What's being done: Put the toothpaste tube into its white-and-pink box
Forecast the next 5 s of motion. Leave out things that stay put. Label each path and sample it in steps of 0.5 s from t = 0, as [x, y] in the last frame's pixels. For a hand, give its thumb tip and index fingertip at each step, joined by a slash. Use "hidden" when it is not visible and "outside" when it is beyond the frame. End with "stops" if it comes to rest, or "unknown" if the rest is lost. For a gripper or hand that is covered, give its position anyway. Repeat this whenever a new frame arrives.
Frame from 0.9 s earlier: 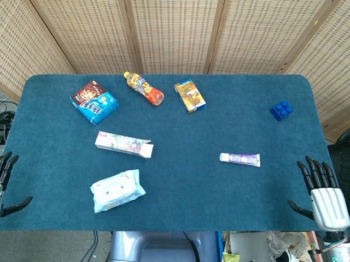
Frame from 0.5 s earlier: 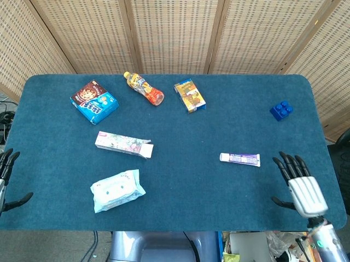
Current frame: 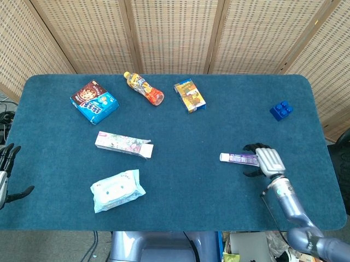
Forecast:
purple-and-white toothpaste tube: [240, 159] [240, 159] [240, 159] [241, 159] [241, 159] [248, 157] [253, 154] [255, 150] [256, 138] [256, 123] [246, 119]
white-and-pink floral box: [124, 144] [124, 144] [124, 144] [124, 144] [124, 144] [124, 144] [124, 144] [129, 144] [147, 132] [174, 130] [197, 131]
left robot hand: [34, 186]/[21, 146] [33, 185]/[19, 145] [32, 184]/[18, 144] [34, 184]/[20, 144] [51, 171]/[48, 131] [85, 156]/[95, 122] [108, 152]/[125, 124] [118, 152]/[126, 132] [140, 144]/[142, 123] [167, 143]/[168, 121] [189, 145]/[191, 122]
right robot hand: [243, 172]/[243, 148] [238, 168]/[240, 149] [239, 166]/[240, 150] [240, 165]/[241, 152] [242, 165]/[242, 153] [249, 164]/[249, 151] [253, 160]/[254, 147] [255, 156]/[256, 143] [257, 144]/[258, 131] [258, 129]/[257, 114] [248, 127]/[243, 106]

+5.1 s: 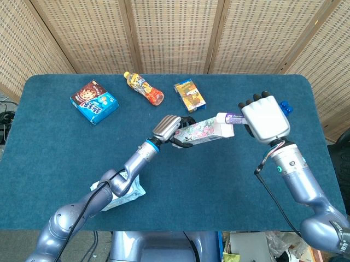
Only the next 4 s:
white-and-pink floral box: [201, 132] [203, 127] [203, 125] [204, 126] [203, 124] [167, 124] [148, 138] [144, 151] [144, 154]
left robot hand: [192, 145]/[195, 122] [195, 140]/[197, 117] [195, 138]/[197, 115] [198, 140]/[200, 116] [196, 139]/[197, 115] [158, 136]/[161, 114] [137, 148]/[142, 127] [124, 159]/[131, 135] [83, 165]/[80, 130]
right robot hand: [246, 127]/[240, 105] [244, 126]/[237, 104] [238, 127]/[231, 108] [224, 125]/[211, 97] [244, 113]/[227, 75] [278, 131]/[270, 88] [276, 157]/[272, 119] [277, 167]/[276, 129] [281, 180]/[284, 142]

